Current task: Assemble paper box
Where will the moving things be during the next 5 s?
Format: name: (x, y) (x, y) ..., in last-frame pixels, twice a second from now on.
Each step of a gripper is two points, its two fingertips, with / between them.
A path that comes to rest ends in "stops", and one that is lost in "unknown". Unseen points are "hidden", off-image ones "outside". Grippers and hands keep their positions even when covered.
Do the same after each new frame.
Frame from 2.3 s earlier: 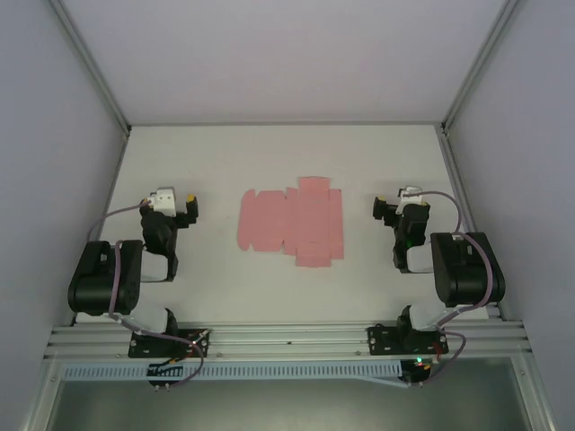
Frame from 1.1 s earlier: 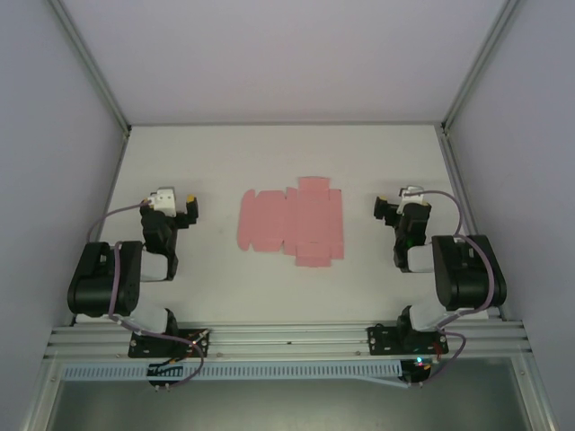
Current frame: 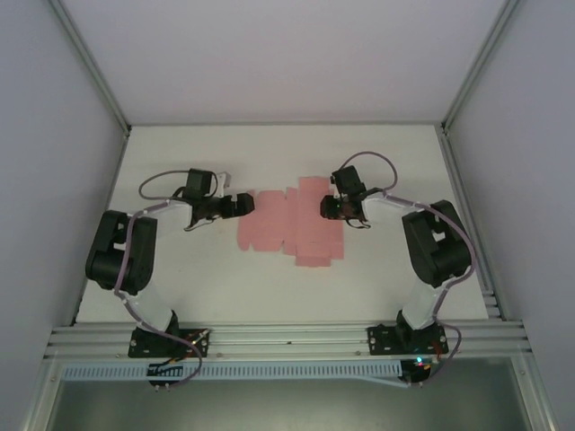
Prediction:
pink paper box: (293, 221) (294, 220) (296, 219) (298, 218) (301, 209) (307, 190) (311, 175) (314, 183) (311, 202) (307, 237) (298, 238)
robot's left gripper: (229, 207)/(253, 202) (239, 211)/(260, 206) (258, 212)/(274, 207) (274, 201)/(279, 198) (272, 188)/(272, 188) (266, 163)/(266, 164) (262, 173)/(262, 173) (259, 169)/(259, 169) (226, 179)/(252, 180) (226, 180)/(254, 178) (244, 174)/(271, 175)
robot's right gripper: (323, 208)/(331, 208) (326, 212)/(331, 212) (326, 211)/(331, 212) (327, 212)/(332, 214) (341, 194)/(359, 199) (356, 192)/(374, 192) (354, 190)/(361, 183) (358, 190)/(358, 190) (341, 207)/(341, 207) (332, 207)/(332, 207) (316, 200)/(316, 200)

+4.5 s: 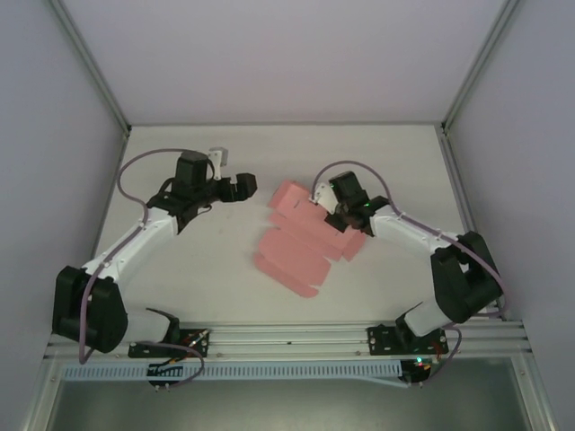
pink paper box: (307, 237) (298, 238) (296, 239) (291, 230) (293, 224) (291, 218) (289, 216) (293, 223) (297, 231) (300, 234) (303, 238)
robot's left gripper: (227, 180)/(254, 178) (245, 175)/(271, 175) (254, 188)/(280, 193) (263, 184)/(290, 189) (212, 187)/(239, 185) (237, 194)/(259, 195) (261, 195)/(283, 201) (244, 191)/(269, 198) (213, 190)/(240, 187) (257, 199)/(271, 205) (268, 202)/(281, 212)
robot's right gripper: (331, 207)/(331, 207) (316, 200)/(316, 200) (314, 201)/(314, 200) (315, 198)/(315, 198) (324, 197)/(324, 197) (321, 196)/(322, 196) (319, 198)/(319, 198) (321, 194)/(321, 194) (311, 196)/(312, 196) stops

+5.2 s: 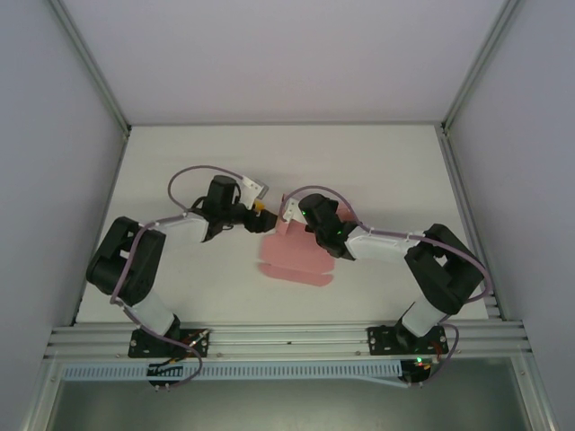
robot's left gripper: (267, 206)/(280, 216) (268, 203)/(281, 214) (273, 204)/(289, 216) (274, 204)/(291, 219) (270, 213)/(283, 226) (280, 216)/(289, 226) (276, 212)/(293, 229) (270, 203)/(285, 216) (277, 205)/(282, 210) (276, 203)/(281, 208) (239, 190)/(261, 202)
robot's right gripper: (314, 200)/(314, 200) (315, 201)/(315, 200) (315, 203)/(315, 203) (316, 204)/(317, 204) (319, 209)/(319, 209) (318, 209)/(318, 209) (319, 210)/(319, 210) (317, 209)/(317, 209) (316, 211)/(318, 206) (323, 209)/(323, 209) (328, 204)/(328, 204)

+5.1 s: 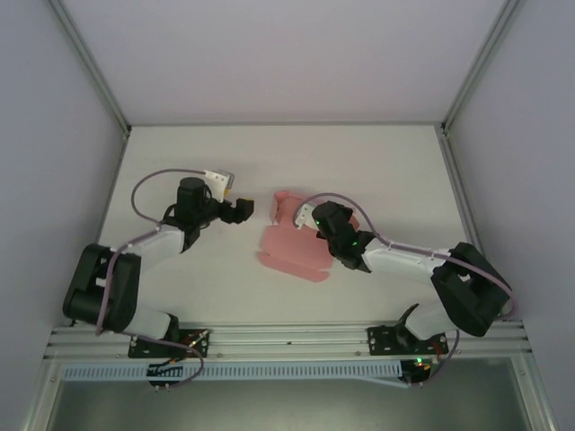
pink paper box: (305, 235) (305, 235) (307, 235) (309, 239) (309, 237) (308, 237) (305, 235) (302, 233) (298, 229) (291, 218) (286, 211)
robot's left gripper: (231, 190)/(254, 199) (276, 202)/(285, 212) (281, 207)/(291, 217) (256, 211)/(267, 220) (272, 209)/(280, 217) (282, 211)/(291, 220) (286, 208)/(290, 211) (286, 202)/(287, 202) (274, 197)/(274, 197) (266, 183)/(266, 183) (264, 184)/(264, 184)
robot's right gripper: (327, 205)/(327, 205) (326, 205)/(326, 205) (324, 207)/(324, 207) (327, 210)/(327, 210) (323, 208)/(323, 208) (323, 208)/(323, 208) (324, 209)/(324, 209) (321, 209)/(321, 209) (317, 214)/(327, 201) (339, 161)/(377, 151) (320, 188)/(351, 175)

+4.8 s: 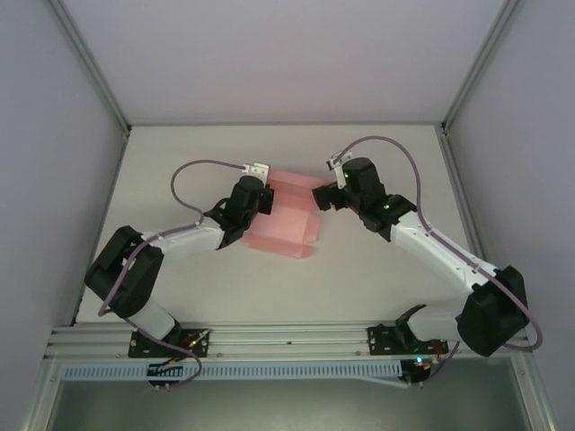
pink paper box: (286, 212) (285, 210) (285, 208) (292, 207) (287, 207) (286, 210) (287, 210) (288, 206) (299, 200) (303, 199) (280, 213)
robot's left gripper: (264, 182)/(265, 182) (262, 177)/(262, 177) (262, 178)/(262, 178) (271, 180)/(271, 180) (259, 178)/(259, 178) (263, 181)/(263, 181) (267, 183)/(267, 183) (262, 181)/(262, 181) (272, 180)/(273, 180) (271, 179)/(271, 179) (261, 171)/(262, 171)
robot's right gripper: (319, 186)/(350, 172) (331, 187)/(360, 178) (322, 191)/(350, 181) (307, 184)/(336, 177) (328, 180)/(359, 173) (340, 187)/(357, 183) (312, 199)/(318, 192) (301, 188)/(309, 183) (323, 169)/(324, 169) (324, 171)/(327, 171) (297, 174)/(327, 170)

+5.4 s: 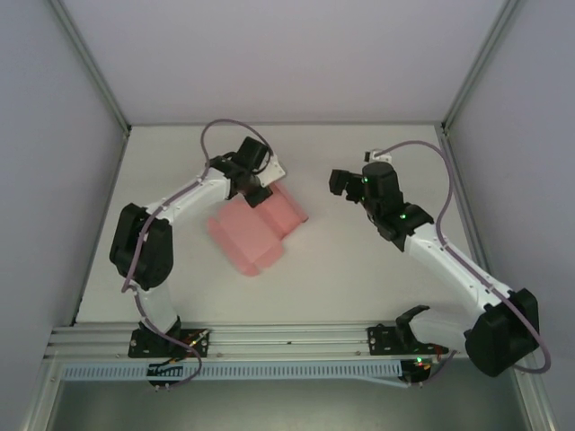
pink paper box: (257, 227) (261, 240) (278, 237) (276, 233) (274, 228) (281, 207) (302, 196) (314, 195) stops
robot's left gripper: (263, 188)/(263, 188) (283, 213)/(283, 213) (292, 199)/(293, 224) (270, 145)/(295, 170) (200, 187)/(232, 183) (196, 181)/(227, 173) (196, 178)/(228, 171) (203, 179)/(234, 173) (204, 177)/(235, 172) (208, 176)/(238, 173) (236, 169)/(263, 174)
robot's right gripper: (336, 172)/(369, 176) (360, 200)/(393, 207) (360, 205)/(393, 212) (320, 212)/(347, 203) (285, 217)/(298, 201) (295, 210)/(295, 210) (326, 211)/(326, 211) (328, 219)/(332, 220) (317, 202)/(342, 207) (322, 171)/(355, 172) (324, 161)/(351, 154)

